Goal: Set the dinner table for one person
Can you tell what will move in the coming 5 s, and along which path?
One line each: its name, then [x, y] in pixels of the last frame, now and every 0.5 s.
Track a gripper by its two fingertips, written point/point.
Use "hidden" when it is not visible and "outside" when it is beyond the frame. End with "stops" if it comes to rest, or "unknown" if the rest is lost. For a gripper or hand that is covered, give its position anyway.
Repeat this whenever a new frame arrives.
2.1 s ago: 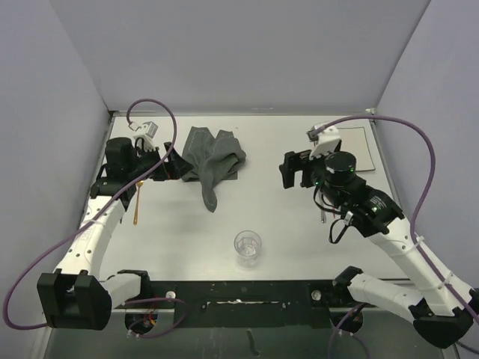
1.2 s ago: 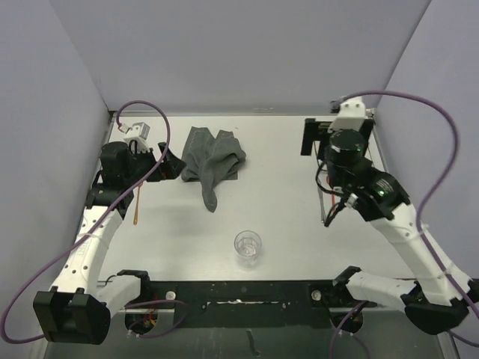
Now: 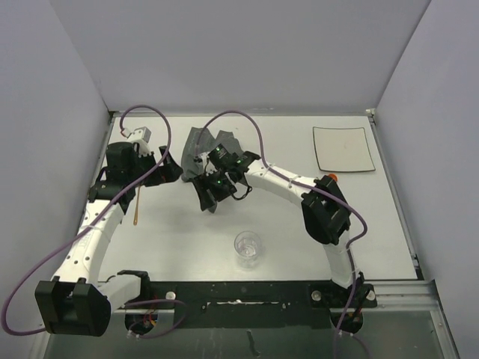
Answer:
dark grey cloth placemat: [213, 159] [213, 159] [213, 158] [213, 158] [213, 156] [221, 154] [232, 152] [235, 151] [236, 151] [237, 152] [239, 159]
robot's right gripper: [203, 208]/[218, 199] [202, 199]/[213, 194] [206, 198]/[213, 195] [213, 193]/[215, 193] [218, 161]/[220, 160] [249, 144]/[251, 145] [272, 113]/[279, 116] [249, 132]/[266, 139] [207, 138]/[223, 138] [223, 159]/[224, 158] [227, 156]/[228, 156]

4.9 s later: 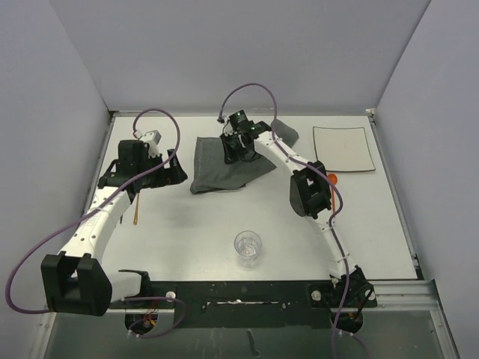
dark grey cloth placemat: [239, 159] [243, 157] [251, 162] [251, 163] [251, 163] [251, 162] [252, 159] [251, 153] [253, 149] [256, 149] [258, 146]
robot's left gripper: [164, 179]/[187, 176] [163, 179]/[186, 175] [164, 181]/[187, 177] [164, 182]/[187, 178] [164, 182]/[186, 178] [165, 183]/[187, 178] [168, 183]/[190, 179] [180, 187]/[203, 184] [201, 187]/[225, 185] [213, 175]/[235, 176] [222, 172]/[223, 172]
robot's right gripper: [226, 161]/[228, 160] [234, 144]/[235, 143] [252, 168]/[254, 168] [232, 167]/[249, 161] [221, 164]/[237, 158] [230, 164]/[232, 163] [233, 138]/[235, 137] [235, 124]/[237, 123] [238, 115]/[240, 115] [240, 117]/[243, 117] [256, 111]/[258, 111]

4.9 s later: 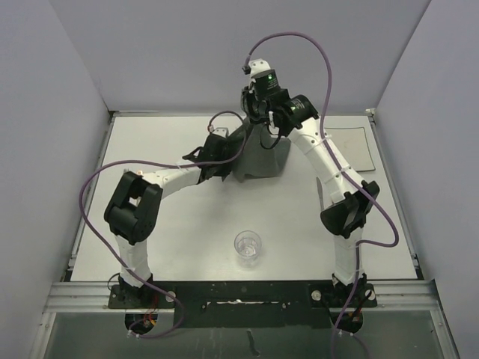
dark grey cloth placemat: [258, 149] [257, 131] [258, 126] [244, 137] [237, 118] [234, 131] [237, 160] [239, 180] [241, 183] stops
robot's left gripper: [224, 169]/[225, 169] [207, 126]/[208, 126] [193, 98]/[194, 98] [187, 97]/[189, 97] [180, 76]/[181, 76] [172, 65]/[173, 65] [197, 150]/[198, 150] [204, 177]/[205, 178] [222, 196]/[223, 196] [227, 188]/[245, 194] [225, 169]/[245, 175]
robot's right gripper: [252, 113]/[254, 112] [294, 89]/[297, 89] [306, 71]/[308, 71] [292, 85]/[295, 85] [275, 64]/[277, 64] [283, 57]/[286, 56] [290, 133]/[292, 133] [290, 161]/[292, 162] [295, 175]/[297, 176] [282, 171]/[294, 171] [275, 164]/[288, 164]

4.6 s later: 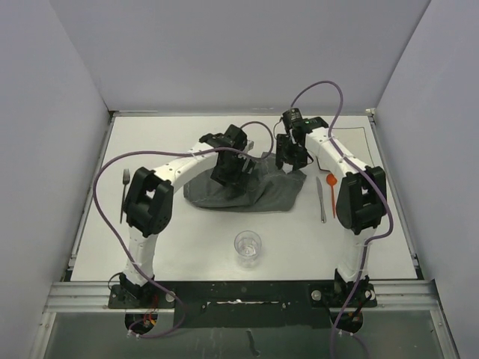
dark grey cloth placemat: [242, 185] [242, 185] [242, 185] [242, 185] [242, 185] [242, 185] [242, 185] [242, 185] [242, 185] [244, 182] [248, 171]
robot's left gripper: [226, 185]/[245, 191] [222, 169]/[242, 175] [203, 174]/[223, 174] [188, 180]/[209, 178] [182, 176]/[200, 170] [185, 178]/[202, 173] [181, 182]/[199, 177] [183, 183]/[201, 178] [194, 184]/[195, 184] [189, 172]/[189, 172] [175, 143]/[176, 143]
robot's right gripper: [279, 168]/[292, 169] [271, 165]/[284, 165] [242, 185]/[254, 181] [235, 193]/[246, 187] [234, 196]/[244, 189] [233, 182]/[245, 175] [226, 188]/[237, 181] [223, 203]/[233, 195] [231, 198]/[232, 197] [238, 174]/[240, 173] [263, 139]/[265, 138]

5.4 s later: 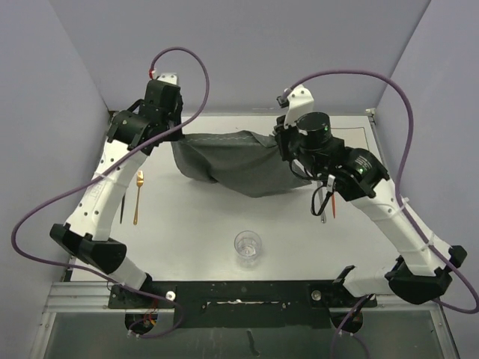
dark grey cloth placemat: [241, 162] [243, 166] [230, 161] [225, 162] [230, 161] [235, 164] [236, 166] [236, 168] stops
robot's left gripper: [173, 131]/[174, 131] [174, 129]/[175, 129] [167, 115]/[168, 115] [171, 106]/[172, 106] [173, 115]/[174, 115] [185, 124]/[186, 124] [192, 127]/[194, 127] [175, 125]/[199, 127] [199, 153]/[200, 153] [210, 158]/[211, 158] [208, 156]/[209, 156]
robot's right gripper: [278, 136]/[280, 135] [293, 127]/[296, 126] [301, 121]/[303, 121] [292, 125]/[294, 124] [283, 122]/[286, 121] [281, 117]/[282, 117] [280, 122]/[282, 121] [281, 114]/[305, 109] [270, 147]/[272, 146] [258, 161]/[260, 160] [263, 158]/[264, 157]

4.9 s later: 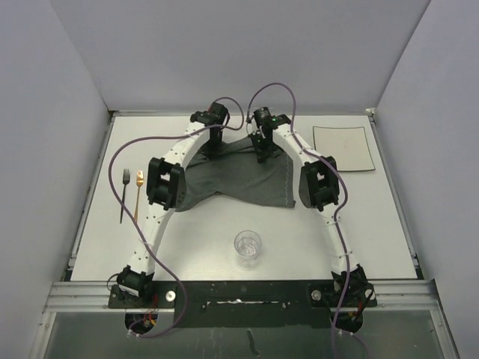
dark grey cloth placemat: [237, 173] [238, 168] [242, 166] [242, 165] [243, 165] [243, 165] [242, 160] [247, 164] [242, 167] [243, 166] [245, 164]
robot's left gripper: [211, 158]/[212, 159] [194, 149]/[198, 149] [194, 141]/[213, 143] [187, 158]/[209, 161] [190, 190]/[211, 191] [195, 200]/[213, 201] [202, 198]/[203, 198] [201, 171]/[202, 171] [196, 181]/[197, 181] [197, 188]/[198, 188] [200, 192]/[201, 192]
robot's right gripper: [260, 161]/[261, 160] [273, 147]/[274, 147] [266, 115]/[276, 112] [266, 186]/[278, 181] [269, 192]/[280, 186] [269, 200]/[280, 194] [265, 170]/[276, 167] [276, 162]/[287, 161] [272, 160]/[284, 158] [274, 149]/[285, 148] [302, 137]/[319, 142]

